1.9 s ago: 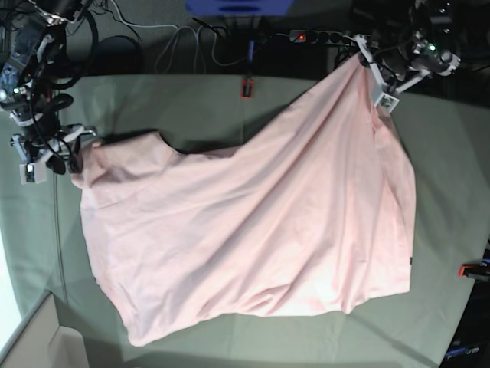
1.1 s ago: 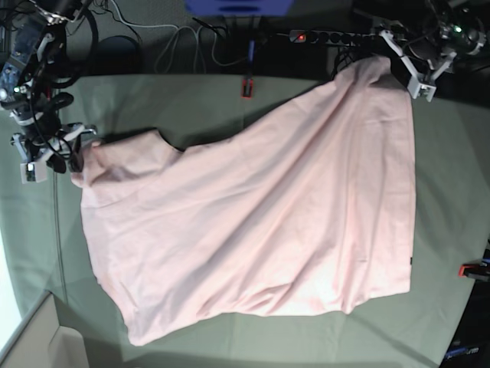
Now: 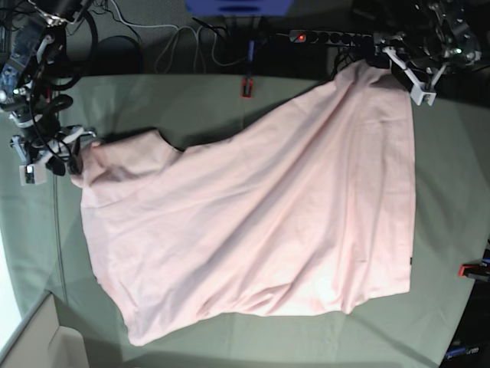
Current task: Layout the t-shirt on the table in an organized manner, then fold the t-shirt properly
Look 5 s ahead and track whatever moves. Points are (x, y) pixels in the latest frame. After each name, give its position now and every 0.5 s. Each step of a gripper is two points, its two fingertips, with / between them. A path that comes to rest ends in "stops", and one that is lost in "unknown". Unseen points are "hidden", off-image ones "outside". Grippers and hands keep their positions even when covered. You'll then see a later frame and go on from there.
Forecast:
pink t-shirt: (263, 210) (263, 210) (263, 210) (263, 210) (263, 210) (263, 210) (263, 210) (263, 210) (261, 211) (254, 217) (252, 219)
robot's left gripper: (406, 61)/(369, 57) (406, 70)/(369, 66) (388, 68)/(388, 67) (402, 51)/(402, 51) (433, 82)/(418, 80) (438, 162)/(406, 163) (431, 166)/(400, 168) (417, 167)/(390, 171) (400, 174)/(398, 174) (401, 228)/(400, 228) (396, 240)/(395, 241)
robot's right gripper: (79, 169)/(64, 170) (79, 170)/(64, 170) (78, 175)/(63, 175) (77, 174)/(63, 175) (65, 212)/(44, 211) (95, 268)/(77, 267) (97, 264)/(79, 263) (98, 260)/(80, 260) (99, 253)/(81, 252) stops

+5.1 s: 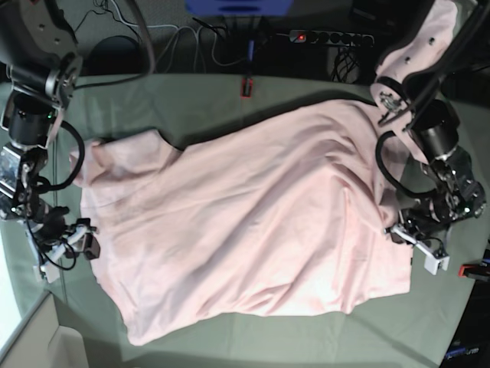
pink t-shirt: (252, 219) (252, 219) (251, 219) (251, 219) (253, 219) (255, 218) (254, 211) (255, 210) (255, 210) (254, 209) (251, 203)
robot's left gripper: (394, 237)/(394, 237) (426, 221)/(404, 228) (428, 128)/(408, 131) (412, 136)/(394, 139) (407, 123)/(405, 123) (421, 116)/(420, 116) (431, 115)/(430, 115) (434, 115)/(433, 115) (434, 115)/(433, 115) (435, 118)/(434, 118) (444, 134)/(443, 134)
robot's right gripper: (96, 252)/(78, 251) (87, 247)/(70, 247) (87, 222)/(69, 222) (85, 211)/(67, 212) (89, 210)/(70, 213) (92, 178)/(73, 183) (91, 133)/(88, 134) (83, 151)/(64, 156) (103, 174)/(85, 174) (104, 169)/(103, 169) (64, 168)/(63, 168)

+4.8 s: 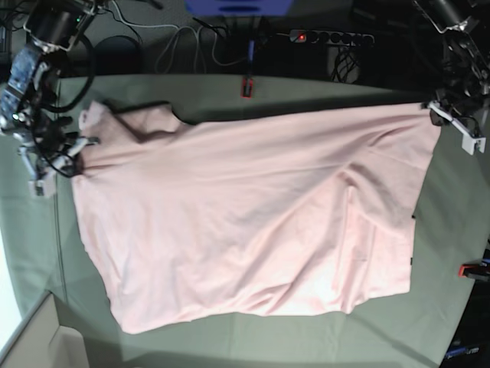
pink t-shirt: (250, 207) (251, 196) (253, 192) (253, 192) (253, 192) (252, 192) (246, 207) (254, 259) (241, 333) (155, 353) (191, 314)
robot's left gripper: (435, 120)/(434, 120) (458, 129)/(457, 129) (470, 139)/(469, 139) (466, 137)/(465, 137) (466, 138)/(465, 138) (466, 138)/(465, 138) (470, 160)/(469, 161) (443, 298)/(442, 298) outside outside (409, 325)/(408, 324)
robot's right gripper: (82, 168)/(80, 168) (38, 128)/(36, 128) (44, 141)/(42, 141) (97, 110)/(79, 110) (125, 105)/(107, 106) (109, 110)/(108, 110) (66, 148)/(64, 148) (44, 268)/(42, 267) outside outside (44, 275)/(42, 275)

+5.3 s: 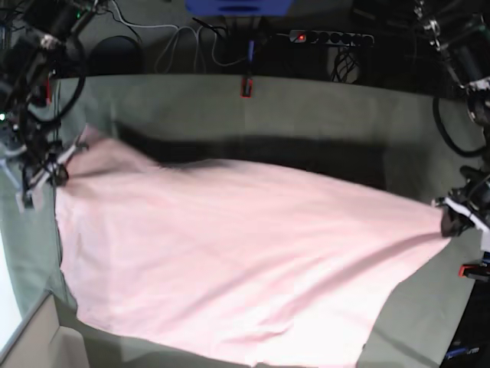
pink t-shirt: (224, 257) (228, 238) (228, 234) (228, 234) (228, 234) (231, 239) (235, 247) (235, 245) (234, 244) (233, 242) (228, 234)
robot's left gripper: (445, 235)/(444, 235) (424, 169)/(423, 169) (427, 158)/(426, 158) (427, 159)/(426, 159) (427, 159)/(426, 159) (427, 159)/(426, 159) (427, 160)/(426, 160) (427, 162)/(426, 162) stops
robot's right gripper: (62, 185)/(60, 185) (63, 164)/(62, 164) (46, 137)/(20, 137) (92, 114)/(64, 116) (99, 116)/(76, 117) (76, 135)/(75, 135) (69, 204)/(68, 204) (83, 193)/(59, 194) (97, 149)/(75, 149) (98, 127)/(97, 127) (103, 103)/(102, 103)

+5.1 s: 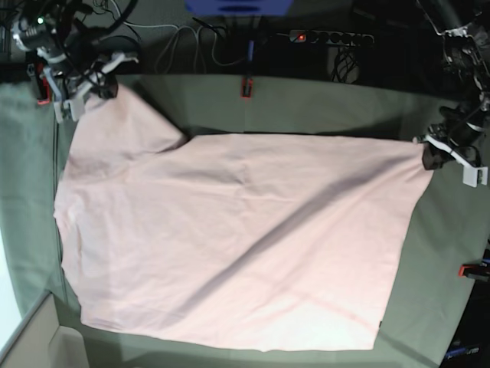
pink t-shirt: (227, 232) (227, 227) (227, 226) (227, 225) (227, 225) (230, 211) (232, 201) (233, 199) (233, 199) (233, 199) (229, 208)
robot's left gripper: (428, 165)/(427, 165) (428, 162)/(426, 162) (429, 158)/(428, 158) (429, 157)/(428, 157) (429, 157)/(427, 157) (429, 151)/(428, 151) (445, 140)/(444, 140) (441, 139)/(440, 139) (441, 139)/(440, 139) (441, 137)/(440, 138) (442, 150)/(441, 150)
robot's right gripper: (111, 92)/(110, 92) (157, 66)/(155, 66) (132, 54)/(111, 55) (101, 113)/(79, 112) (97, 122)/(90, 122) (58, 89)/(57, 89) (59, 80)/(57, 80) (92, 76)/(74, 75) (97, 73)/(85, 73) (70, 103)/(69, 103) (61, 119)/(59, 119)

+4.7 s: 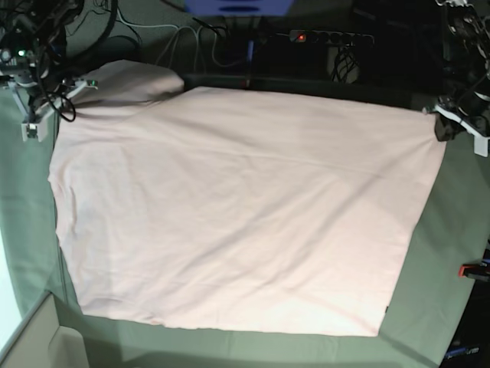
pink t-shirt: (233, 199) (226, 214) (225, 236) (227, 242) (227, 244) (227, 244) (227, 244) (227, 244) (229, 239) (231, 229) (234, 220)
robot's left gripper: (441, 137)/(440, 137) (443, 163)/(442, 163) (441, 208)/(441, 208) (433, 232)/(432, 232) (430, 237)/(429, 238) (430, 229)/(412, 238) (433, 189)/(416, 198) (415, 202)/(398, 210) (409, 198)/(408, 198) (411, 196)/(410, 196) (434, 159)/(433, 159)
robot's right gripper: (65, 102)/(63, 102) (61, 137)/(60, 137) (64, 177)/(63, 177) (77, 213)/(76, 213) (81, 218)/(80, 218) (75, 216)/(54, 212) (68, 182)/(48, 176) (58, 174)/(37, 169) (70, 176)/(50, 171) (63, 170)/(62, 170) (50, 144)/(49, 144)

